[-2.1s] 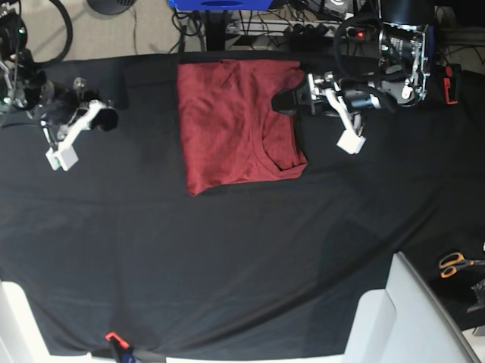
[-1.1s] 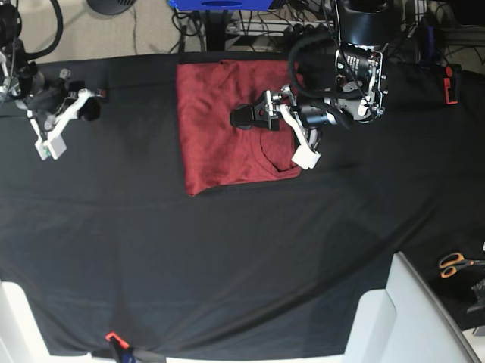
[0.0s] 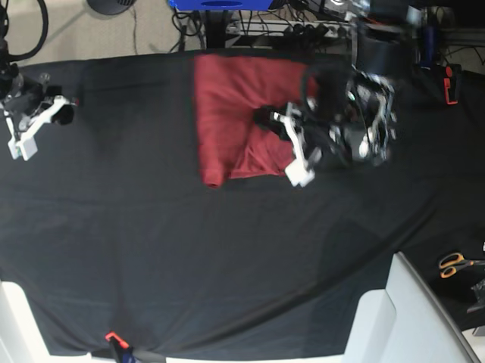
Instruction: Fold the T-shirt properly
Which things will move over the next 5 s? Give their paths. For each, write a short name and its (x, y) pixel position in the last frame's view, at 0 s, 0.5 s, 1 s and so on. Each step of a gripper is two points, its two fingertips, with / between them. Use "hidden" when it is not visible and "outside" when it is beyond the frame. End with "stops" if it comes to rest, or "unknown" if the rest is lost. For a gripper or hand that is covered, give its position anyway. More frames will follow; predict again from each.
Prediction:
red T-shirt: (252, 117) (253, 144) (220, 152) (212, 152) (213, 151) (214, 155) (214, 161) stops
robot's left gripper: (263, 126)/(260, 124) (258, 156)/(256, 152) (222, 165)/(221, 159) (208, 162)/(208, 156) (215, 156)/(215, 151) (215, 180)/(214, 164) (224, 215)/(219, 171) (219, 238)/(214, 221) (237, 134)/(237, 134) (253, 134)/(253, 134) (258, 127)/(258, 127)
robot's right gripper: (69, 124)/(69, 124) (81, 122)/(80, 121) (80, 121)/(80, 121) (72, 127)/(72, 127) (68, 128)/(67, 128) (68, 128)/(67, 128) (67, 128)/(67, 128) (68, 128)/(67, 128) (68, 127)/(67, 127) (68, 120)/(68, 120) (68, 120)/(68, 120)

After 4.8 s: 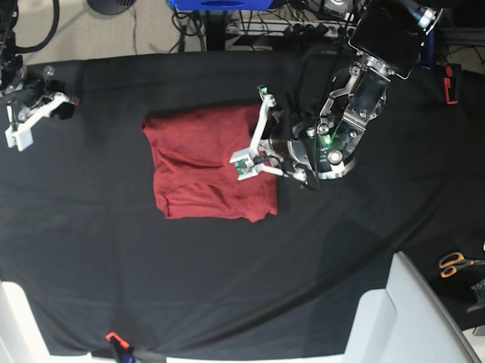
robot's left gripper: (257, 133)/(256, 133) (259, 124)/(258, 123) (340, 168)/(339, 168) (418, 114)/(418, 114) (410, 113)/(410, 113) (402, 121)/(402, 121) (362, 131)/(362, 131) (390, 112)/(389, 112) (391, 114)/(391, 114) (363, 75)/(363, 74) outside
robot's right gripper: (68, 120)/(68, 120) (68, 120)/(68, 120) (103, 140)/(103, 140) (170, 150)/(169, 150) (166, 129)/(166, 129) (170, 119)/(170, 120) (193, 129)/(193, 129) (207, 129)/(207, 129) (212, 136)/(212, 136) (74, 123)/(74, 123) outside

